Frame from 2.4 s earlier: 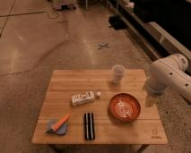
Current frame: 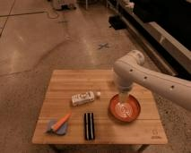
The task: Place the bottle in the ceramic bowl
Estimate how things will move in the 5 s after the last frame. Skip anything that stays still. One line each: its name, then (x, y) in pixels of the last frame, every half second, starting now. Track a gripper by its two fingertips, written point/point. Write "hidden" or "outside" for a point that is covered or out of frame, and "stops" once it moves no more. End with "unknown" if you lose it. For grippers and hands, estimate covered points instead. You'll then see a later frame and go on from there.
robot's right gripper: (120, 105)/(115, 89) (108, 103)/(103, 88) (99, 102)/(94, 88) (95, 103)/(90, 90) (92, 103)/(87, 91) (91, 104)/(86, 91) (92, 103)/(88, 93) (95, 97)/(94, 95) (100, 101)/(96, 93) (100, 103)/(93, 89) (96, 103)/(88, 89)

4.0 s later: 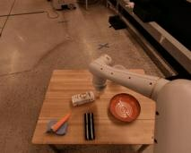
white labeled plastic bottle: (85, 98) (85, 98) (85, 98) (85, 98) (85, 98) (87, 97) (90, 97) (95, 95) (97, 95) (100, 96) (102, 97)
robot's right gripper: (100, 101)/(96, 93) (100, 103)/(93, 89) (96, 103)/(88, 89) (93, 105)/(85, 92) (89, 105)/(82, 95) (89, 103)/(85, 97) (91, 100)/(88, 96) (96, 97)/(94, 95) (103, 96)/(101, 93) (108, 97)/(106, 94) (113, 99)/(111, 96)

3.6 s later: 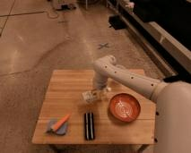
white labeled plastic bottle: (95, 95) (98, 96) (100, 96) (102, 97) (105, 98) (107, 98) (109, 99) (112, 100) (114, 100) (116, 101) (118, 102)
robot's right gripper: (97, 97)/(95, 94) (104, 96)/(102, 93) (111, 98)/(109, 95) (115, 100)/(113, 97) (116, 102)/(115, 99) (117, 103)/(115, 99) (117, 103)/(115, 100) (117, 104)/(115, 100) stops

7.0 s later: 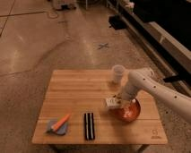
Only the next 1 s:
robot's right gripper: (119, 107)/(116, 101) (122, 111)/(115, 95) (123, 112)/(115, 94)

